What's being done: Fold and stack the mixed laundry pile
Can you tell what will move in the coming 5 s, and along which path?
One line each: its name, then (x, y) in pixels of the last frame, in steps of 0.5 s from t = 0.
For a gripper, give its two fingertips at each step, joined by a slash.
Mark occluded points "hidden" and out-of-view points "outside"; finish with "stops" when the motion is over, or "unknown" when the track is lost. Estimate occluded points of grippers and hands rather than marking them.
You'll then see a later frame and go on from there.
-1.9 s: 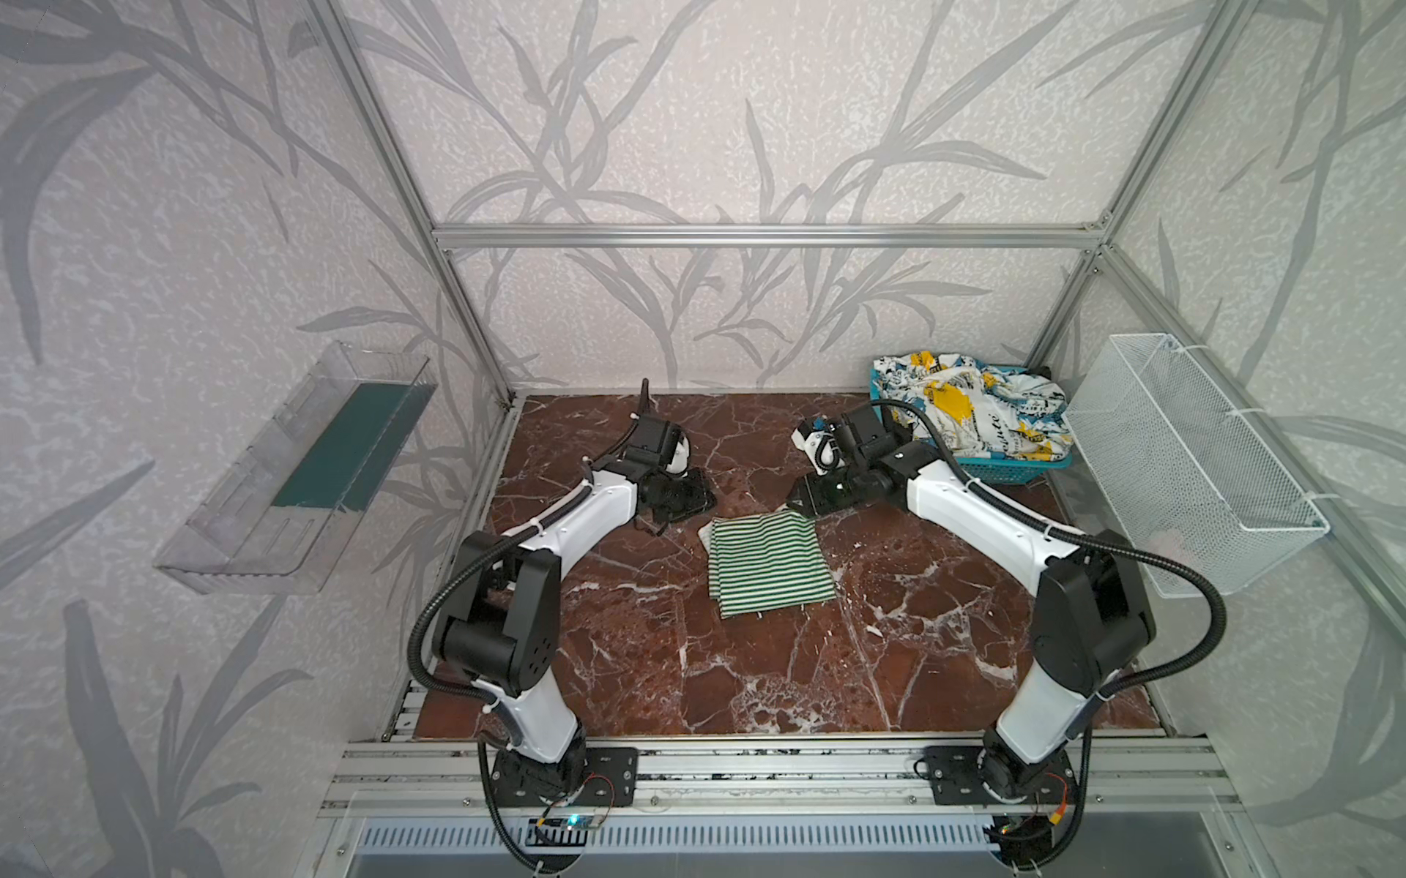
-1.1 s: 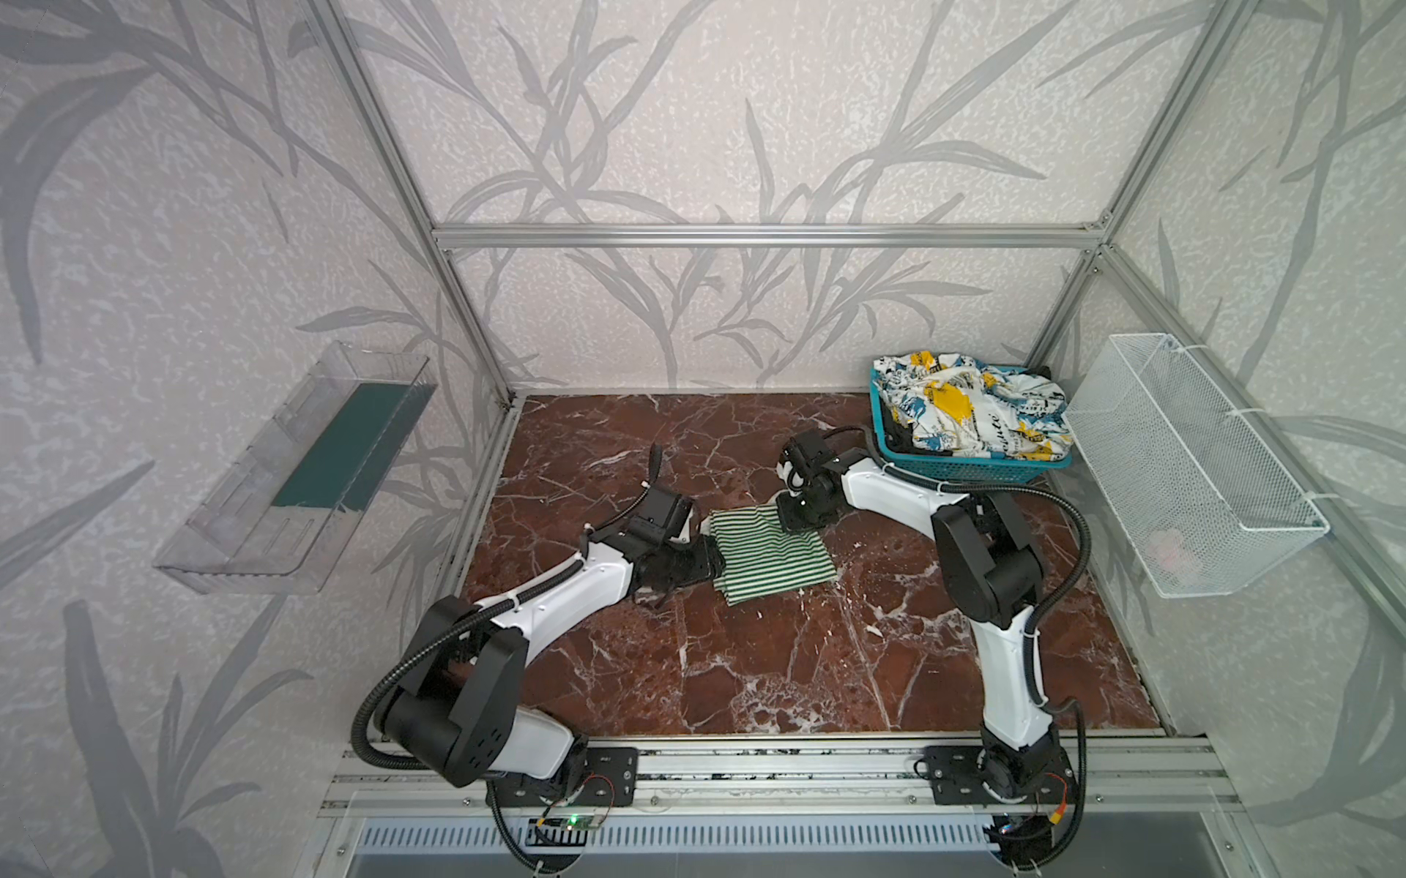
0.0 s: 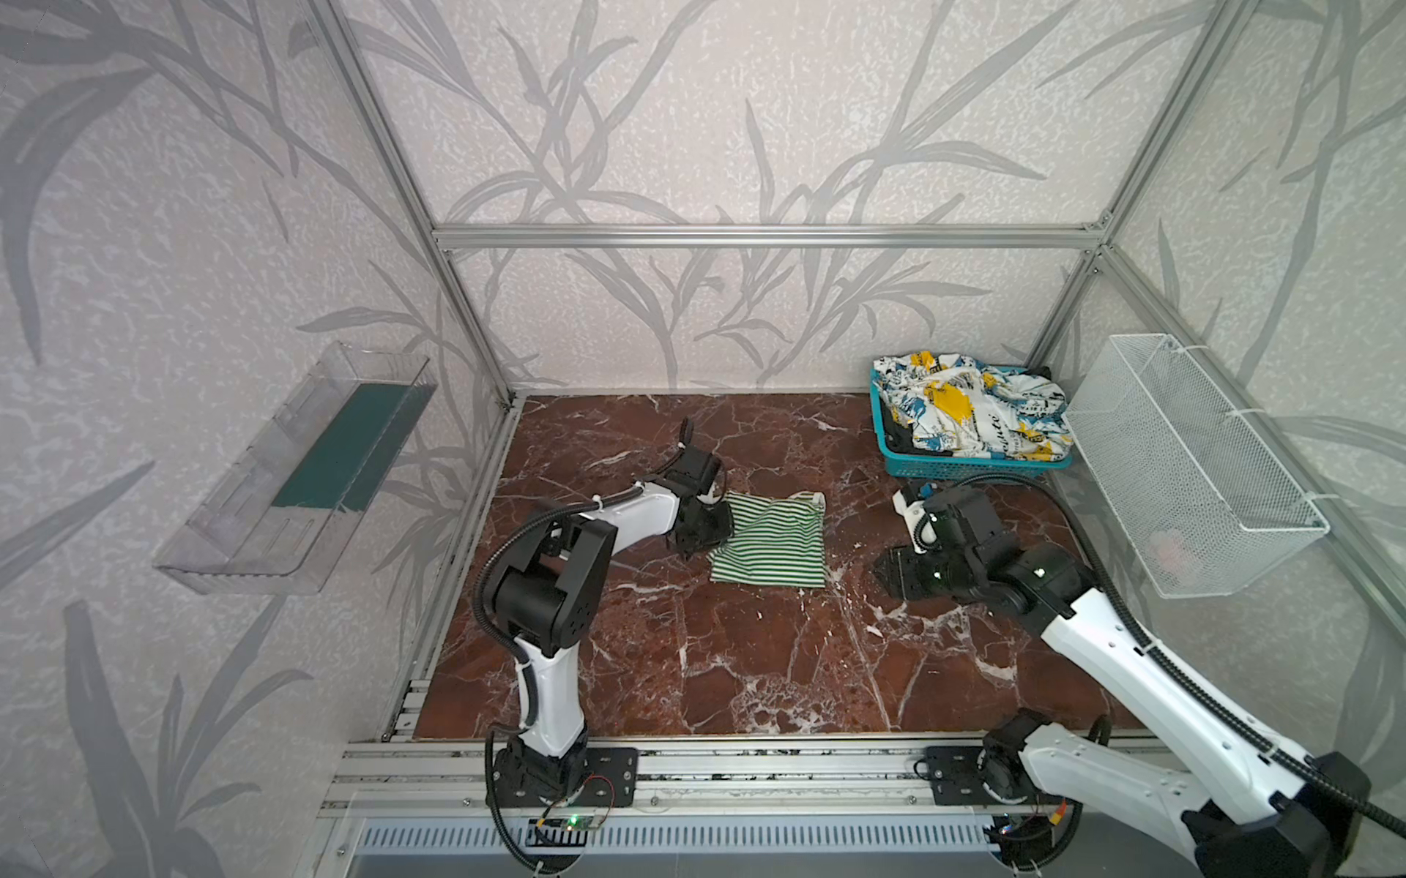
green and white striped garment: (769, 540) (678, 477) (601, 441) (567, 443) stops
white garment with yellow and blue print: (969, 408) (969, 408) (969, 408) (969, 408) (969, 408) (969, 408) (967, 408) (965, 403) (936, 397) (802, 492) (771, 582)
robot's left gripper: (723, 539)/(723, 539) (619, 437)/(619, 437) (554, 447)/(554, 447) (513, 431)/(547, 431) (566, 437)/(614, 434) (627, 546)/(677, 540) (633, 555)/(682, 548) (637, 550)/(686, 543) (646, 549)/(694, 543) (648, 528)/(695, 525) (663, 582)/(705, 579)
robot's right gripper: (873, 567)/(903, 563) (885, 576)/(915, 572) (884, 584)/(914, 580) (883, 580)/(913, 576) (918, 499)/(962, 496) (945, 417)/(982, 418) (949, 423)/(967, 424) (975, 397)/(977, 397) (971, 328)/(972, 328) (858, 434)/(863, 432) (836, 562)/(863, 551)

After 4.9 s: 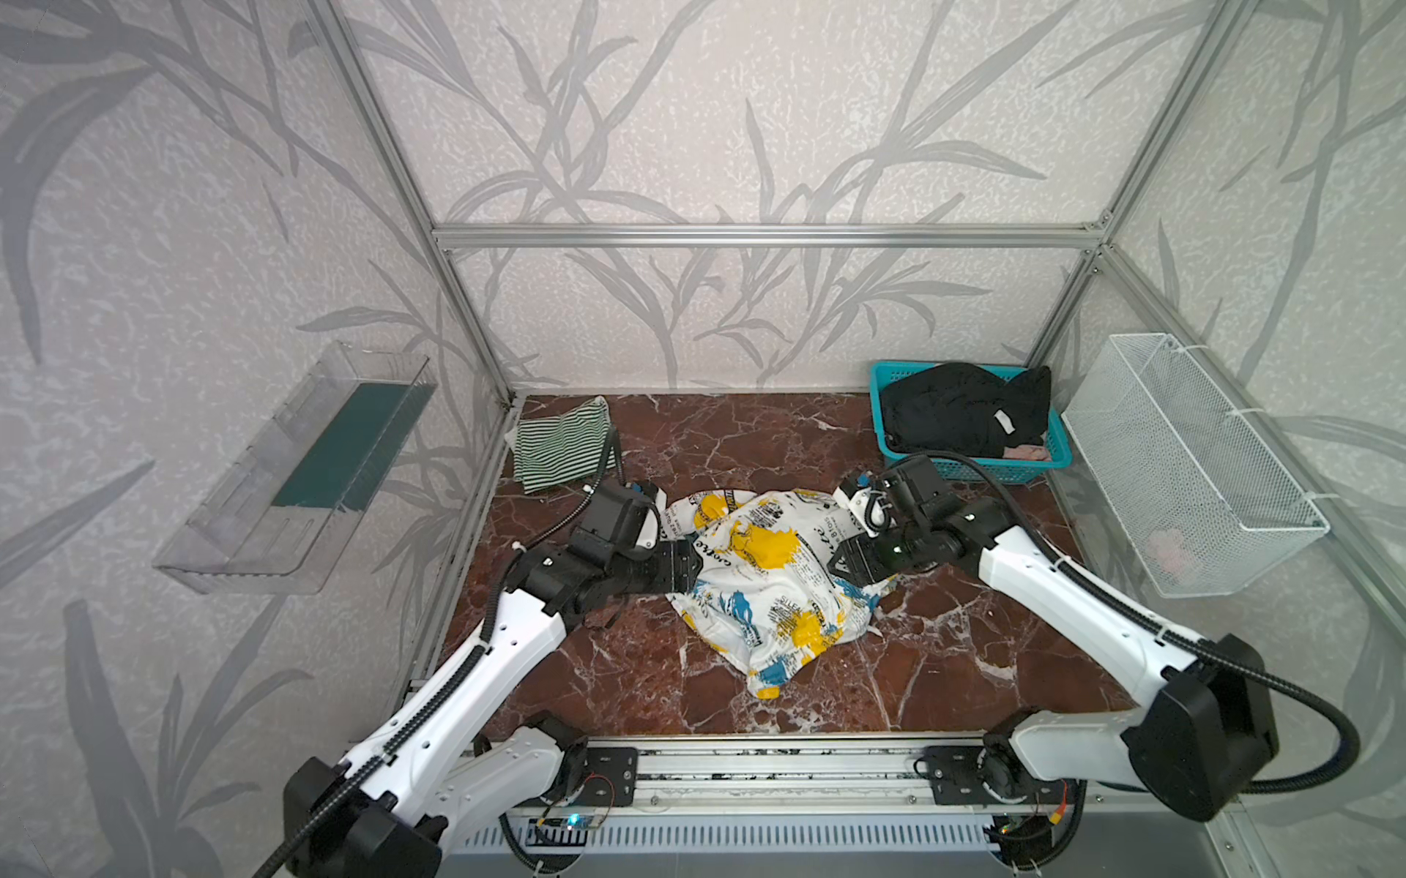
white garment with yellow and blue print: (771, 582) (771, 582) (773, 582) (771, 560) (768, 550) (767, 558) (767, 558) (767, 558) (769, 532) (748, 543) (739, 547)
robot's left gripper: (660, 567)/(703, 565) (674, 632)/(713, 623) (705, 621)/(730, 612) (701, 564)/(701, 564) (671, 536)/(692, 529) (678, 634)/(697, 626) (694, 634)/(706, 627) (701, 631)/(701, 631) (677, 562)/(677, 562) (647, 579)/(647, 579) (625, 582)/(625, 582)
robot's right gripper: (829, 568)/(852, 558) (874, 559)/(908, 558) (867, 589)/(898, 590) (873, 610)/(886, 610) (858, 599)/(881, 599) (869, 591)/(900, 591) (873, 592)/(906, 592) (874, 589)/(902, 592) (881, 538)/(883, 538) (832, 548)/(842, 545) (857, 551)/(885, 547)

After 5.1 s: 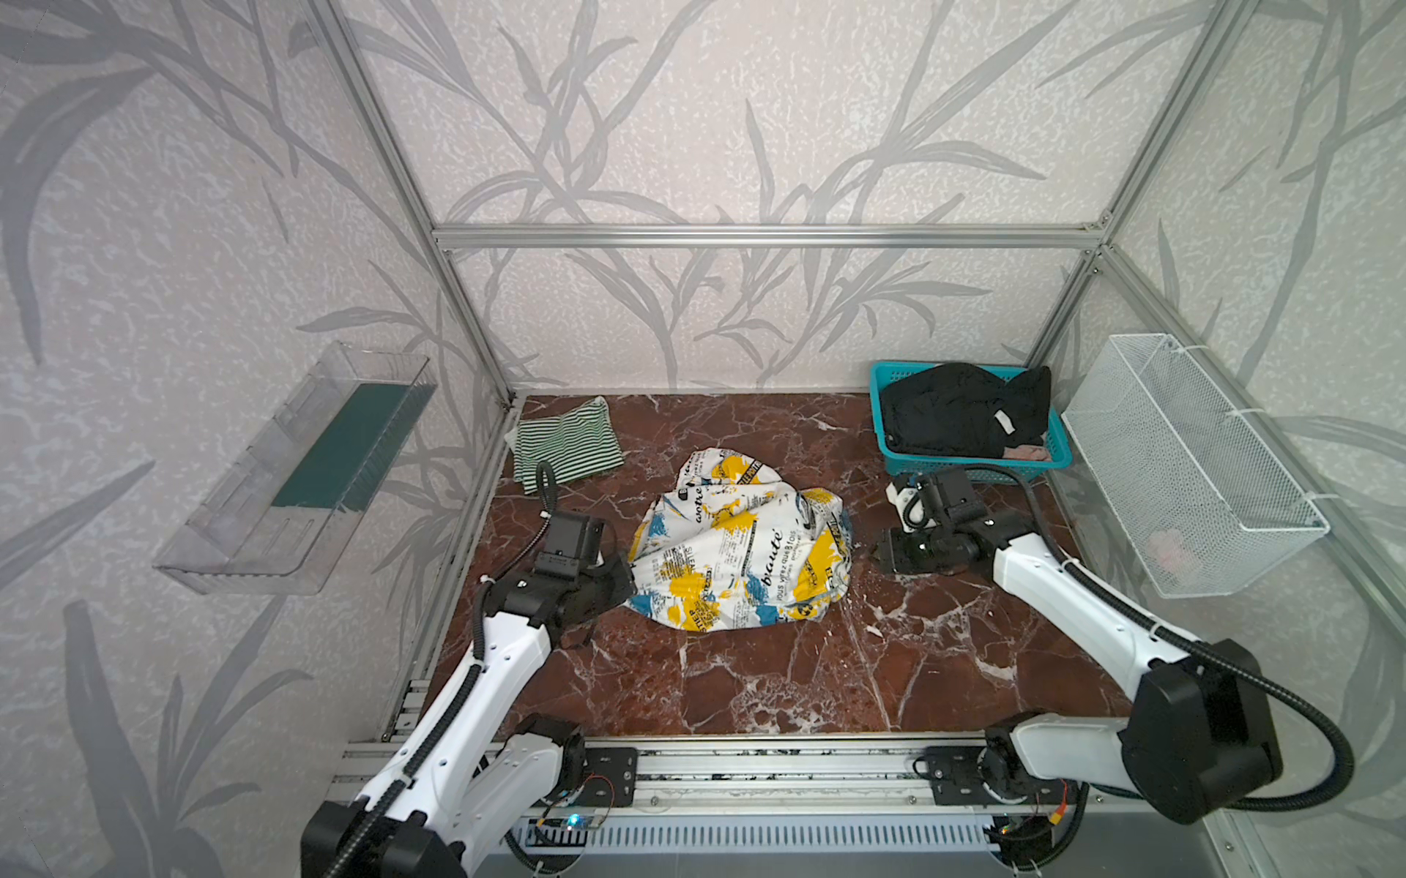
white garment with yellow and blue print: (738, 547) (731, 548) (723, 549) (708, 549) (732, 524) (760, 506) (760, 525) (752, 449) (757, 463) (763, 525) (764, 540)
robot's left gripper: (623, 582)/(623, 582) (615, 592)/(615, 592) (616, 591)/(616, 591) (616, 589)/(616, 589) (603, 536)/(603, 536) (589, 457)/(589, 457) (583, 451)/(583, 451) (586, 347)/(586, 347) (574, 393)/(574, 393) (606, 571)/(606, 571) (602, 568)/(602, 568)
robot's right gripper: (867, 556)/(894, 555) (834, 564)/(859, 566) (807, 554)/(830, 555) (798, 555)/(805, 553) (856, 468)/(858, 467) (908, 440)/(910, 439) (912, 453)/(915, 452) (890, 356)/(892, 355) (913, 426)/(915, 425) (868, 601)/(899, 595) (854, 633)/(883, 633)

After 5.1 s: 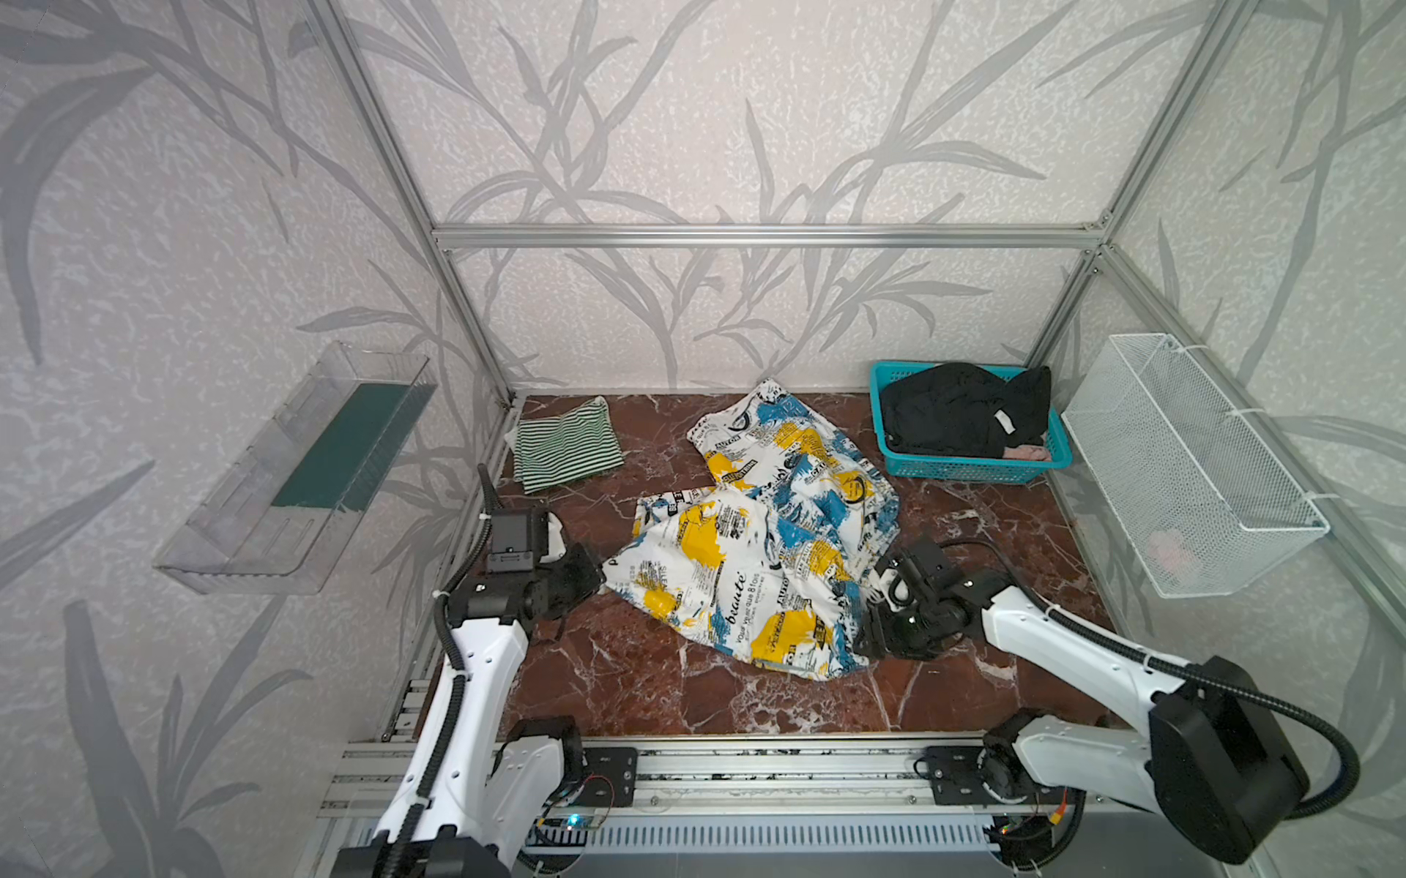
white garment with yellow and blue print: (764, 540) (764, 540) (766, 534) (763, 542) (756, 501) (746, 438) (771, 522) (767, 555) (751, 577) stops
robot's left gripper: (602, 572)/(602, 572) (602, 576)/(602, 576) (603, 576)/(603, 576) (577, 521)/(577, 521) (575, 443)/(575, 443) (521, 243)/(521, 243) (590, 532)/(590, 532) (580, 548)/(580, 548) (554, 558)/(554, 558) (597, 629)/(607, 617) (616, 558)/(631, 545)
robot's right gripper: (854, 649)/(884, 651) (840, 655)/(864, 663) (872, 641)/(874, 641) (905, 574)/(907, 574) (887, 496)/(889, 495) (905, 321)/(907, 320) (865, 622)/(866, 621) (857, 661)/(859, 661) (861, 695)/(863, 694) (856, 674)/(860, 673) (871, 671)/(873, 671)

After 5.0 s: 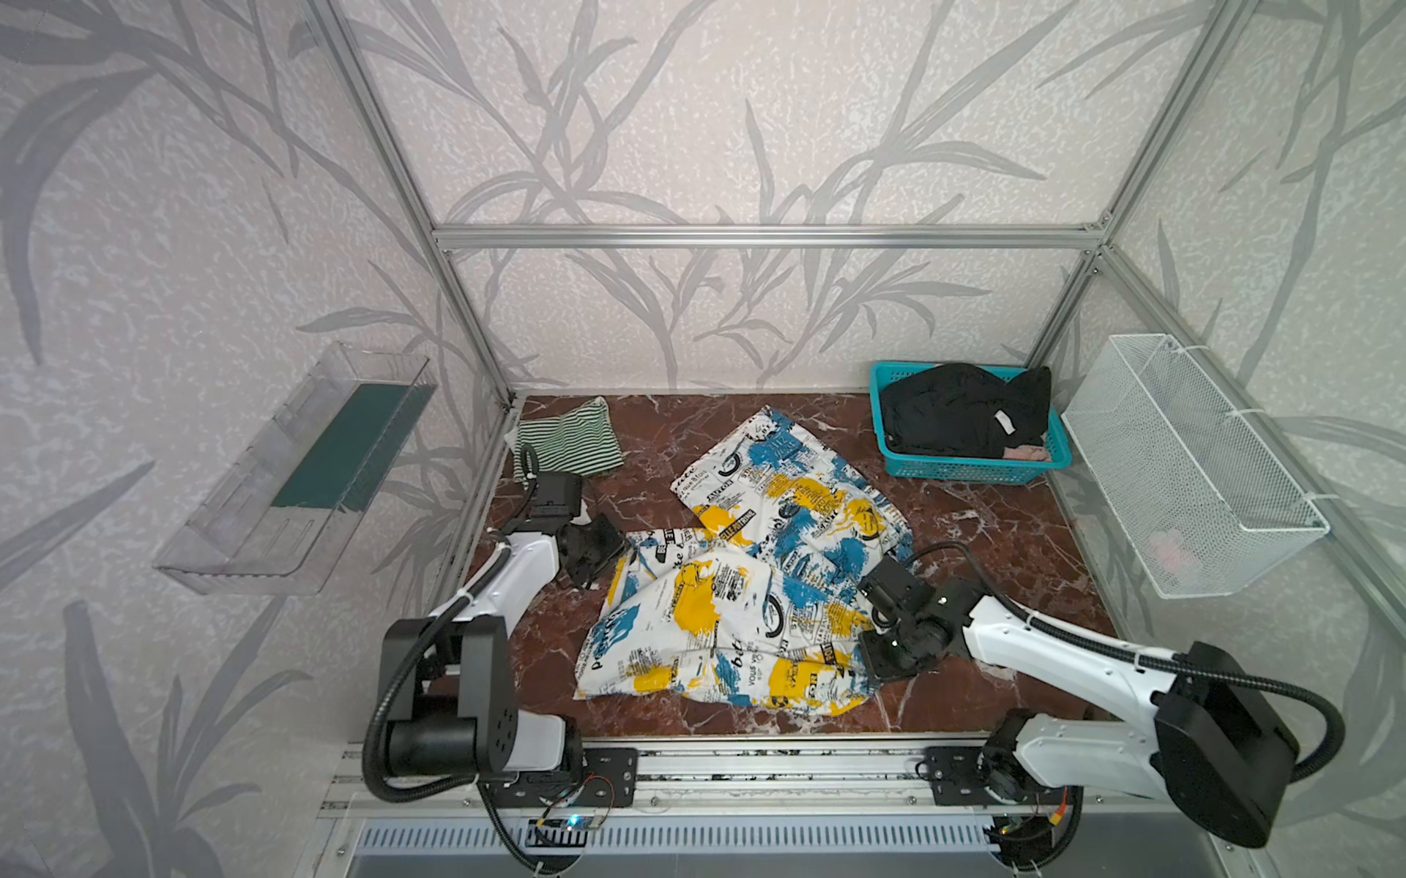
robot's left gripper: (616, 558)/(631, 545) (634, 553)/(645, 545) (636, 559)/(648, 552) (635, 558)/(649, 551) (643, 553)/(643, 553) (624, 520)/(632, 518) (592, 583)/(618, 569) (605, 646)/(620, 635) (626, 577)/(633, 572) (591, 575)/(614, 560) (586, 631)/(609, 612)

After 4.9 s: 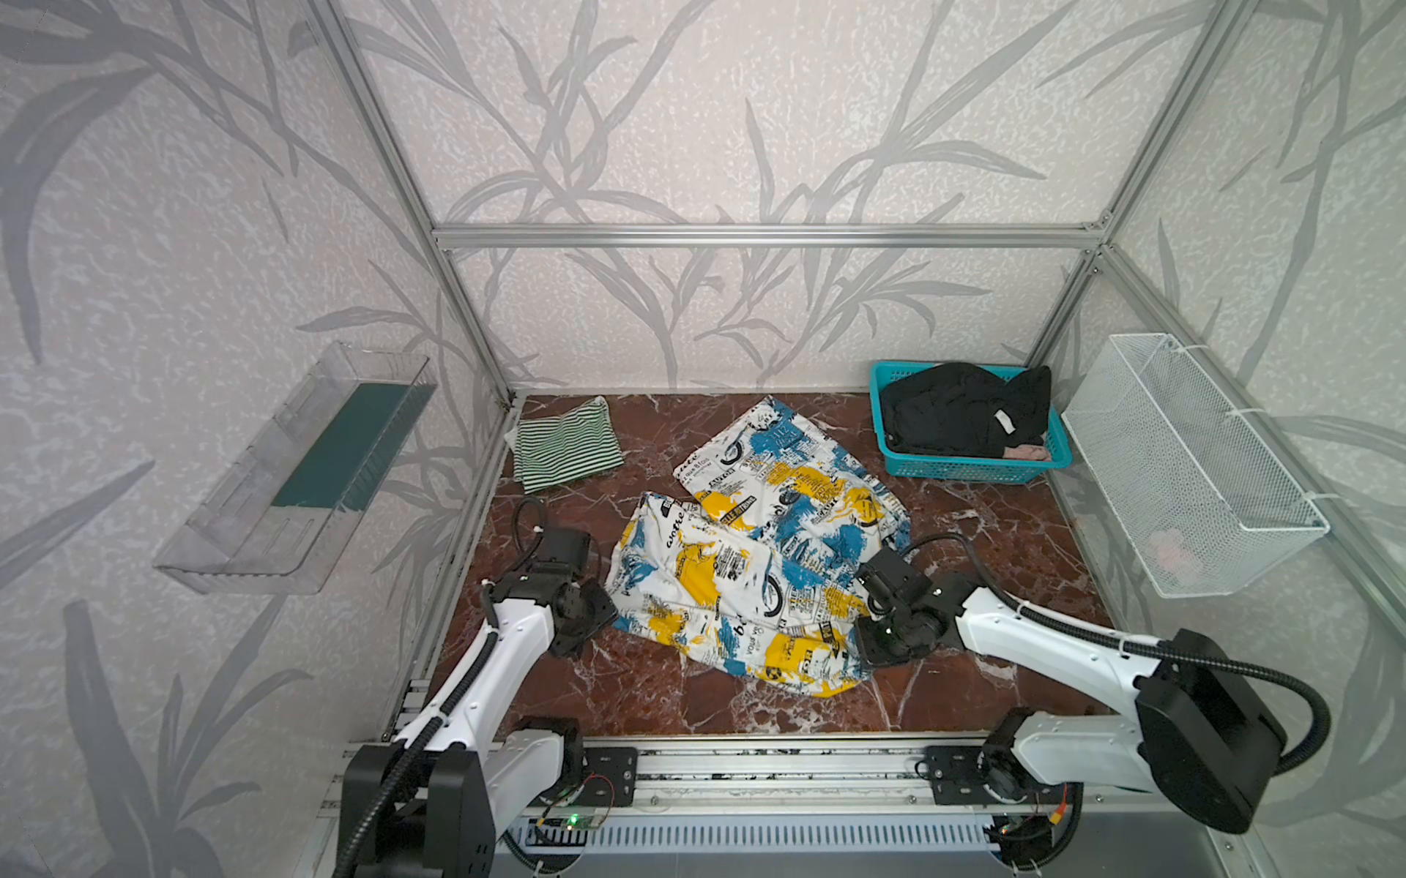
white garment with yellow and blue print: (767, 555) (767, 556) (767, 557) (759, 558) (745, 566) (741, 557) (740, 533) (764, 522) (778, 527) (791, 531) (793, 531)
robot's left gripper: (584, 634)/(608, 616) (602, 632)/(620, 615) (605, 623)/(608, 620) (580, 593)/(580, 593) (553, 575)/(553, 575) (551, 494)/(551, 494) (641, 403)/(641, 403) (728, 374)/(728, 374) (752, 379)/(752, 379) (737, 399)/(760, 392) (665, 437)/(698, 429)
robot's right gripper: (864, 655)/(866, 655) (862, 655)/(864, 655) (864, 661)/(866, 661) (862, 682)/(863, 681) (834, 708)/(835, 707) (812, 691)/(813, 691) (817, 668)/(819, 667) (846, 625)/(848, 625) (870, 606)/(872, 607) (901, 604)/(924, 621) (885, 602)/(919, 613)

